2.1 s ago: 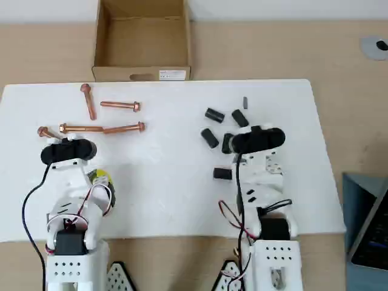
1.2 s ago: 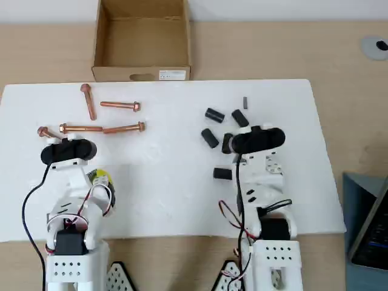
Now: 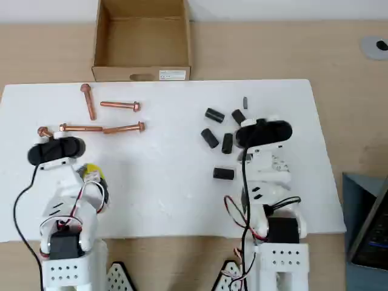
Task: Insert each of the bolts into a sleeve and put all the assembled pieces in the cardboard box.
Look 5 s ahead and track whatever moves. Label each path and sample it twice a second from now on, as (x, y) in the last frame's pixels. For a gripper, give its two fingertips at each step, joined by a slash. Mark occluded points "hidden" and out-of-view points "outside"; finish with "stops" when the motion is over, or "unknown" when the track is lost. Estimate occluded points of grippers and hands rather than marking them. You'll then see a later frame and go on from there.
black sleeve: (240, 118) (240, 118) (240, 118) (240, 118) (240, 118) (240, 118) (240, 119) (242, 116) (247, 108) (253, 100) (264, 125)
left gripper: (85, 165)/(91, 165) (80, 159)/(87, 160) (73, 149)/(79, 154) (53, 148)/(58, 155) (59, 147)/(64, 155) (60, 148)/(64, 156) (60, 149)/(64, 157) (67, 145)/(71, 152) (85, 133)/(89, 140) (102, 122)/(107, 128) (119, 117)/(123, 126)
right gripper: (242, 150)/(249, 149) (239, 142)/(246, 140) (241, 126)/(247, 124) (239, 119)/(247, 115) (238, 116)/(249, 110) (235, 120)/(249, 112) (234, 122)/(246, 115) (237, 119)/(247, 113) (242, 111)/(252, 105) (247, 103)/(258, 98) (259, 127)/(270, 123)

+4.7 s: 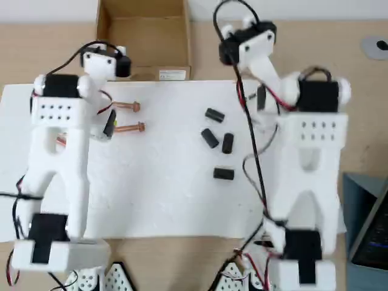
copper bolt: (124, 129) (124, 129) (124, 129) (124, 129) hidden hidden (122, 99) (118, 124) (113, 149) (112, 163) (113, 166)
black sleeve: (255, 97) (270, 143) (271, 153) (271, 153) (271, 155) (271, 155) (274, 149) (266, 150) (257, 152) (229, 158) (190, 174)
left gripper: (109, 117)/(115, 124) (125, 118)/(129, 127) (133, 117)/(135, 130) (135, 120)/(137, 130) (137, 111)/(139, 119) (139, 100)/(141, 107) (137, 92)/(142, 97) (127, 120)/(134, 124) (116, 149)/(126, 150) (105, 157)/(118, 155) (100, 159)/(113, 154)
right gripper: (249, 99)/(260, 95) (265, 145)/(276, 141) (266, 155)/(277, 151) (266, 155)/(277, 151) (265, 157)/(277, 153) (266, 157)/(278, 153) (269, 151)/(280, 147) (259, 154)/(272, 150) (250, 156)/(264, 153) (223, 163)/(236, 158) (186, 180)/(198, 172)

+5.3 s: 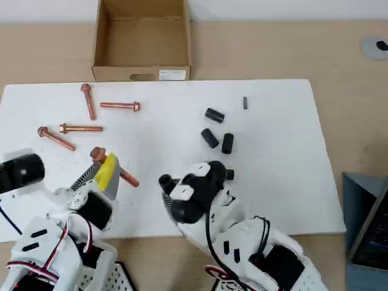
copper bolt: (114, 167) (120, 160) (132, 166) (140, 176) (148, 190) (154, 195) (168, 188) (186, 172) (191, 139) hidden hidden
black sleeve: (168, 184) (159, 194) (159, 194) (158, 194) (158, 196) (159, 197) (169, 188) (186, 171) (190, 138) hidden hidden
left gripper: (101, 161)/(112, 153) (105, 154)/(118, 147) (117, 158)/(132, 153) (126, 168)/(142, 164) (137, 182)/(152, 179) (137, 178)/(159, 179) (118, 172)/(138, 174) (87, 166)/(95, 166) (85, 175)/(92, 175) (88, 181)/(94, 181) (89, 181)/(95, 181)
right gripper: (164, 191)/(176, 182) (155, 202)/(167, 191) (155, 201)/(167, 190) (154, 202)/(166, 191) (154, 203)/(166, 192) (154, 203)/(166, 193) (164, 193)/(176, 184) (180, 177)/(193, 169) (184, 144)/(197, 137) (169, 84)/(182, 78) (164, 68)/(176, 62)

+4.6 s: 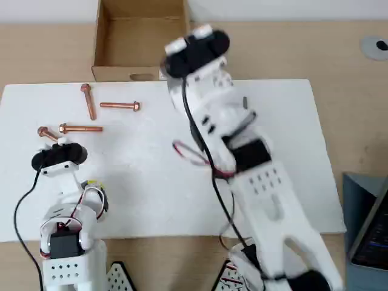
right gripper: (165, 71)/(178, 65) (164, 67)/(176, 62) (163, 64)/(174, 58) (162, 61)/(172, 55) (164, 62)/(175, 55) (165, 63)/(178, 55) (169, 65)/(183, 57) (182, 73)/(196, 66) (197, 100)/(211, 93) (207, 127)/(221, 120) (208, 135)/(221, 127)

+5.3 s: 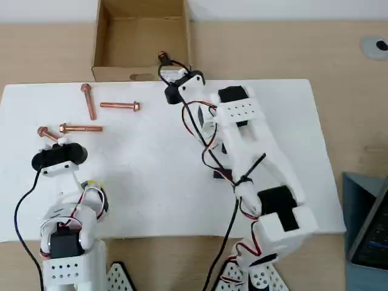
black sleeve: hidden hidden (210, 137) (211, 119) hidden hidden hidden (263, 155) stops
left gripper: (89, 181)/(95, 181) (89, 181)/(95, 181) (89, 181)/(95, 181) (89, 181)/(95, 181) (89, 181)/(95, 181) (85, 178)/(91, 178) (76, 169)/(82, 171) (59, 155)/(63, 160) (41, 144)/(44, 150) (37, 136)/(40, 138) (43, 139)/(49, 128)
right gripper: (208, 140)/(221, 132) (204, 142)/(217, 133) (206, 140)/(215, 134) (206, 122)/(216, 116) (215, 114)/(226, 108) (231, 125)/(242, 121) (248, 143)/(259, 141) (256, 154)/(268, 152) stops

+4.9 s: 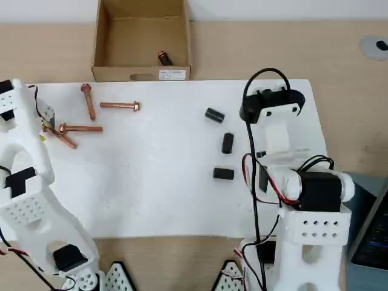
copper bolt: (59, 136) (57, 141) (57, 141) (56, 140) (62, 132) (75, 135) (87, 160) (85, 167) (109, 152) (128, 149) (143, 154)
black sleeve: (263, 155) (261, 156) (261, 156) (261, 156) (265, 152) (278, 162) (279, 168) (231, 164) (200, 171) (184, 175) (177, 176)
left gripper: (42, 139)/(48, 127) (44, 140)/(52, 130) (46, 141)/(52, 132) (47, 142)/(53, 134) (51, 132)/(56, 124) (64, 130)/(70, 123) (75, 152)/(84, 147) (76, 161)/(88, 156) (98, 146)/(111, 142) (116, 143)/(129, 139) (131, 147)/(145, 144)
right gripper: (257, 156)/(269, 155) (256, 157)/(267, 155) (256, 157)/(267, 155) (256, 157)/(267, 155) (259, 154)/(271, 152) (271, 163)/(284, 162) (272, 170)/(286, 168) (226, 169)/(238, 162) (195, 177)/(207, 169) (179, 181)/(191, 172) (173, 183)/(184, 173)

